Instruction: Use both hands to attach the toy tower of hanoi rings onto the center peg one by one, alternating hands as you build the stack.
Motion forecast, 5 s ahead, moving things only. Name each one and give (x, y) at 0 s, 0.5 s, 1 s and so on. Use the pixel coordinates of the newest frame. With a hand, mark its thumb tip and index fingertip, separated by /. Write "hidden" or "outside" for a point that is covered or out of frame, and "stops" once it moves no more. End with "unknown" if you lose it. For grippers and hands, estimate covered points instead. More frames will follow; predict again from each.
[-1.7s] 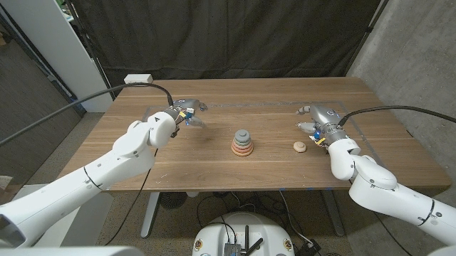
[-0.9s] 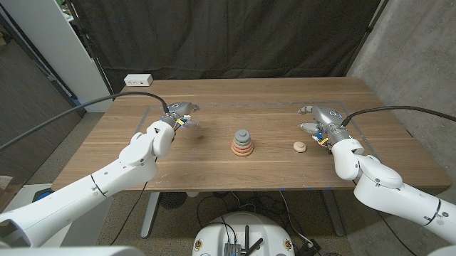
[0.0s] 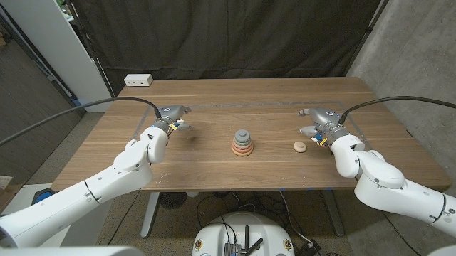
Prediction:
right robot hand: (299, 130)/(298, 114) (300, 134)/(298, 117) (300, 139)/(298, 121) (299, 143)/(297, 124) (298, 146)/(297, 128) (297, 148)/(297, 131) (298, 150)/(298, 134) (299, 151)/(298, 136) stops

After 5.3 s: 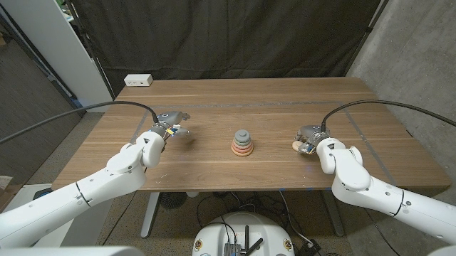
small beige ring: (299, 146) (299, 146) (297, 144) (295, 141) (292, 135) (286, 126) (278, 121) (268, 119) (257, 119) (248, 121) (244, 123)
right robot hand: (299, 150)/(296, 139) (299, 151)/(296, 140) (298, 148)/(295, 137) (297, 146)/(293, 134) (294, 139)/(290, 128) (289, 131)/(284, 119) (281, 127)/(274, 115) (272, 125)/(264, 113) (261, 124)/(253, 113) (253, 125)/(244, 114) (249, 127)/(239, 117)

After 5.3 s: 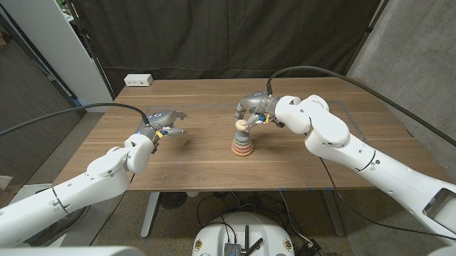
right robot hand: (247, 129)/(237, 119) (246, 132)/(237, 122) (247, 133)/(237, 124) (246, 134)/(237, 126) (246, 134)/(237, 127) (246, 135)/(237, 127) (246, 135)/(237, 127) (247, 135)/(238, 126) (252, 133)/(243, 122) (258, 128)/(251, 116) (263, 125)/(257, 111)

